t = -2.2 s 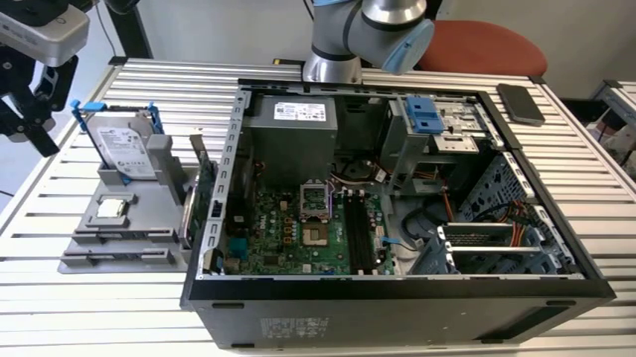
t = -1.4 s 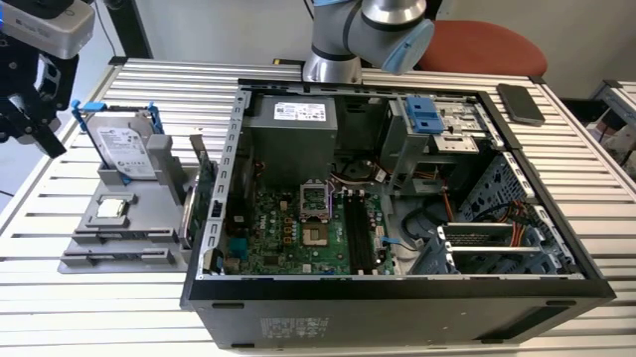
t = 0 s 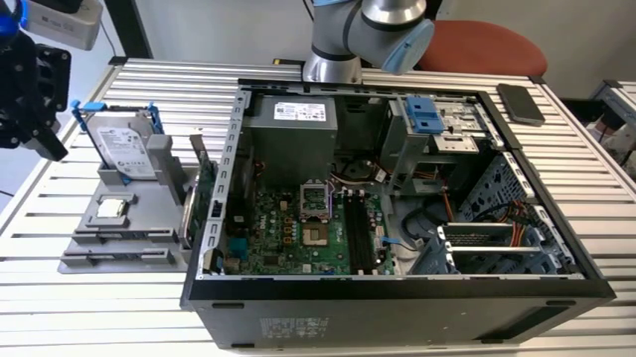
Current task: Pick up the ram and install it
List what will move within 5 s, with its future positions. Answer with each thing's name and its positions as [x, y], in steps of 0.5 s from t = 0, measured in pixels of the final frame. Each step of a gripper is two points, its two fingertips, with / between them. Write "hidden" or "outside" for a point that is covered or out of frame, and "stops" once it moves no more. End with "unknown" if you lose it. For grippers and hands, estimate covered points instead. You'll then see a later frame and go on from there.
gripper: [57, 157]/[57, 157] [57, 158]/[57, 158] [57, 159]/[57, 159] [57, 160]/[57, 160] [58, 161]/[58, 161] [58, 161]/[58, 161] [58, 161]/[58, 161] [64, 125]/[37, 186] [64, 125]/[37, 186] [65, 126]/[38, 187] [69, 130]/[40, 191]

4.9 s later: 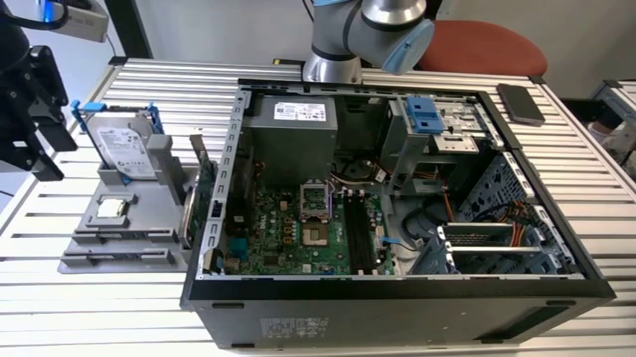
gripper: [68, 129]/[40, 190] [72, 134]/[44, 195] [74, 137]/[47, 198] [77, 141]/[50, 201] [80, 142]/[54, 201] [82, 144]/[56, 204] [85, 148]/[59, 207] [89, 153]/[64, 211] [92, 157]/[68, 216] [94, 161]/[71, 219] [95, 166]/[73, 224]

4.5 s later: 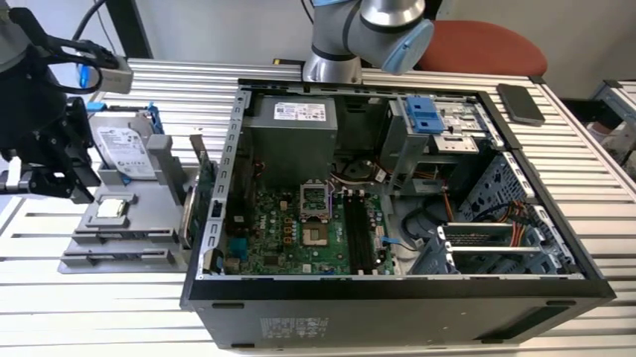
gripper: [94, 161]/[71, 219] [95, 166]/[73, 224] [96, 168]/[72, 226] [96, 169]/[73, 227] [99, 173]/[76, 230] [101, 176]/[79, 233] [103, 179]/[80, 236] [104, 182]/[82, 239] [107, 195]/[85, 252] [108, 199]/[87, 256] [109, 203]/[88, 261]

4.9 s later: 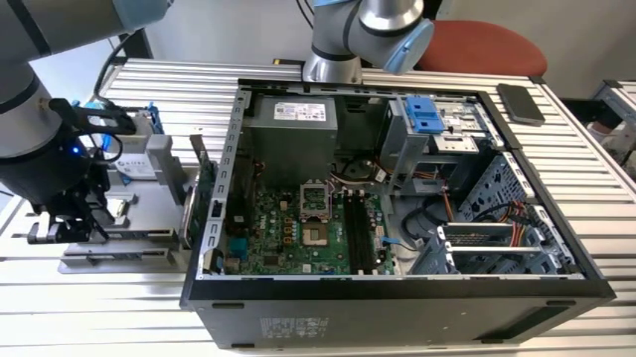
gripper: [109, 202]/[88, 260] [110, 208]/[89, 266] [112, 214]/[91, 272] [113, 218]/[93, 276] [114, 219]/[94, 278] [116, 222]/[96, 279] [117, 224]/[98, 281] [119, 226]/[100, 283] stops

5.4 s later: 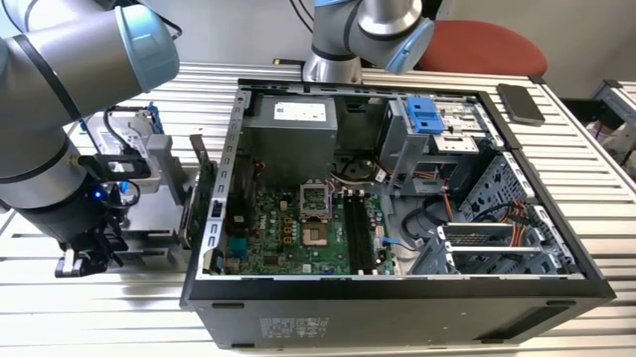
gripper: [122, 230]/[104, 286] [122, 230]/[104, 286] [123, 230]/[105, 286] [123, 229]/[106, 285] [123, 229]/[105, 285] [122, 229]/[105, 285] [118, 260]/[118, 260] [118, 260]/[118, 260] [118, 260]/[118, 260] [116, 258]/[116, 258] [110, 250]/[110, 250]

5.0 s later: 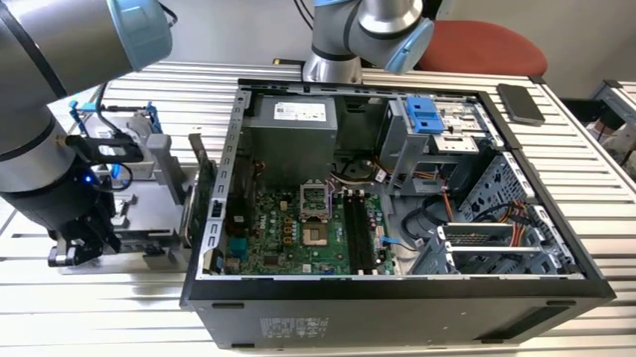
RAM stick: [108, 247] [101, 240] [95, 233] [89, 225] [82, 214] [76, 205] [70, 197] [64, 190] [58, 182] [53, 175] [50, 173]
gripper: [110, 250]/[110, 250] [104, 242]/[104, 242] [98, 235]/[98, 235] [92, 228]/[92, 228] [85, 218]/[85, 218] [76, 208]/[76, 208] [70, 200]/[70, 200] [63, 191]/[63, 191] [56, 183]/[56, 183] [51, 176]/[51, 176] [49, 174]/[49, 174]

